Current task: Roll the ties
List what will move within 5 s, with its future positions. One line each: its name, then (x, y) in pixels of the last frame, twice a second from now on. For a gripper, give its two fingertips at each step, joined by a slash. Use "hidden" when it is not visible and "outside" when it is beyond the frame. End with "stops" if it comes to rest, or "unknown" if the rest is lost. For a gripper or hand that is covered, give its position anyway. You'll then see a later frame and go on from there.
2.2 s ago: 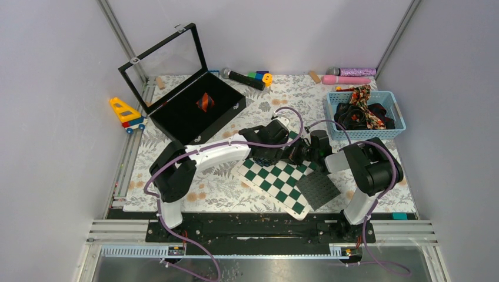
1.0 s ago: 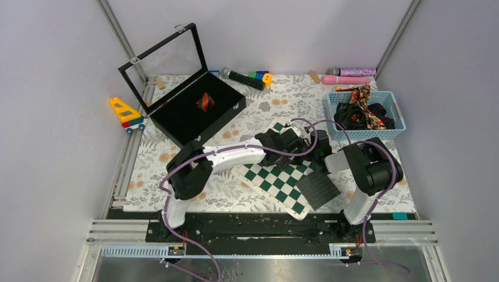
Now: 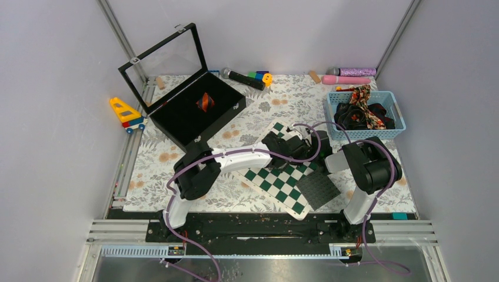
robot's right gripper: (277, 157)/(277, 157) (277, 157)/(277, 157) (277, 157)/(277, 157) (277, 158)/(277, 158) (276, 158)/(276, 158) (276, 158)/(276, 158) (276, 158)/(276, 158) (275, 156)/(275, 156) (280, 155)/(282, 157) (282, 154)/(284, 155) (291, 150)/(293, 152)

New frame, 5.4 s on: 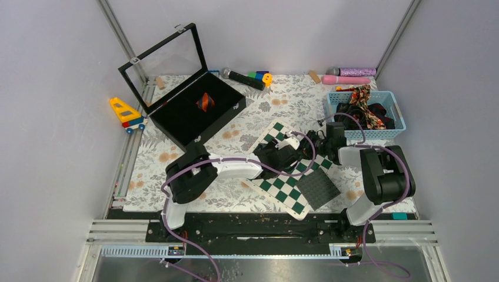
robot's right gripper: (289, 151)/(290, 152) (279, 156)/(281, 158) (278, 154)/(280, 157) (275, 156)/(277, 157) (273, 156)/(273, 156) stops

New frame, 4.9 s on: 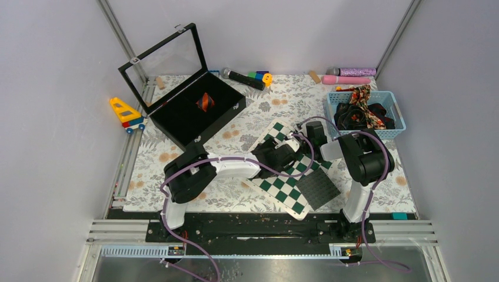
rolled blue patterned tie: hidden hidden hidden hidden (262, 132) (249, 124) (227, 112) (210, 109) (197, 114) (194, 116) (194, 118)
robot's left gripper: (261, 153)/(273, 164) (262, 153)/(269, 160) (268, 154)/(275, 160) (260, 151)/(268, 157) (257, 135)/(265, 140) (261, 135)/(265, 139) (238, 116)/(244, 118) (193, 112)/(203, 112) (186, 113)/(196, 113) stops
robot's right gripper: (271, 155)/(271, 155) (271, 154)/(271, 154) (291, 133)/(295, 138) (298, 137)/(303, 143) (299, 138)/(305, 144) (299, 138)/(305, 144) (291, 139)/(297, 145) (239, 111)/(248, 118) (212, 115)/(221, 120) (207, 111)/(215, 116) (219, 111)/(227, 116)

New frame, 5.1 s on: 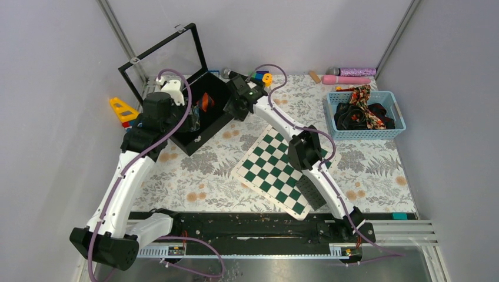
rolled blue patterned tie: (194, 118) (194, 118) (194, 118) (195, 119) (195, 119) (195, 120) (199, 122) (214, 112) (229, 102) (240, 93) (243, 89)
black box with glass lid: (189, 97) (189, 97) (189, 97) (189, 97) (190, 97) (194, 98) (207, 103) (222, 109) (229, 111) stops
rolled red striped tie: (205, 102) (205, 102) (205, 102) (205, 102) (206, 102) (211, 102) (225, 106) (240, 112) (246, 115) stops
green and white chessboard mat: (286, 167) (286, 167) (286, 167) (286, 167) (286, 167) (286, 167) (286, 167) (292, 170) stops
dark grey square baseplate: (318, 189) (318, 189) (318, 189) (318, 189) (318, 189) (318, 189) (318, 189) (324, 192) stops
robot's left gripper: (186, 117)/(196, 117) (186, 117)/(196, 117) (186, 117)/(196, 117) (187, 119)/(196, 119) (186, 118)/(196, 119) (187, 120)/(196, 120) (191, 122)/(201, 122) (205, 118)/(213, 119) (223, 95)/(231, 98) (236, 88)/(242, 92) (238, 84)/(243, 88)
robot's right gripper: (227, 114)/(235, 119) (232, 123)/(242, 128) (209, 107)/(219, 113) (216, 118)/(225, 123) (218, 119)/(226, 124) (230, 117)/(238, 120) (247, 120)/(254, 120) (267, 129)/(278, 128) (277, 107)/(290, 107) (296, 121)/(309, 121) (300, 132)/(313, 132)

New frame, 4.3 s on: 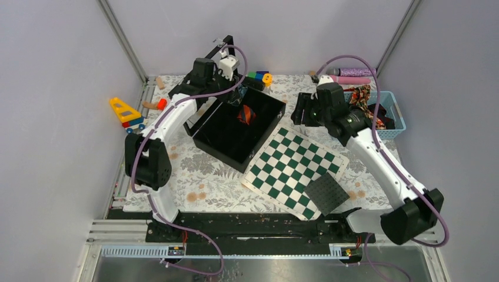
robot's left gripper: (233, 91)/(240, 95) (239, 83)/(244, 86) (241, 84)/(246, 87) (240, 86)/(246, 90) (240, 91)/(246, 95) (238, 93)/(244, 97) (237, 92)/(247, 101) (236, 91)/(249, 101) (236, 86)/(249, 96) (237, 78)/(252, 88) (238, 78)/(260, 83)
robot's right gripper: (292, 116)/(305, 117) (299, 129)/(313, 129) (300, 135)/(313, 135) (299, 136)/(313, 136) (299, 136)/(312, 136) (299, 137)/(313, 137) (299, 137)/(313, 136) (299, 137)/(313, 137) (297, 138)/(311, 137) (298, 137)/(312, 137) (307, 134)/(323, 136)

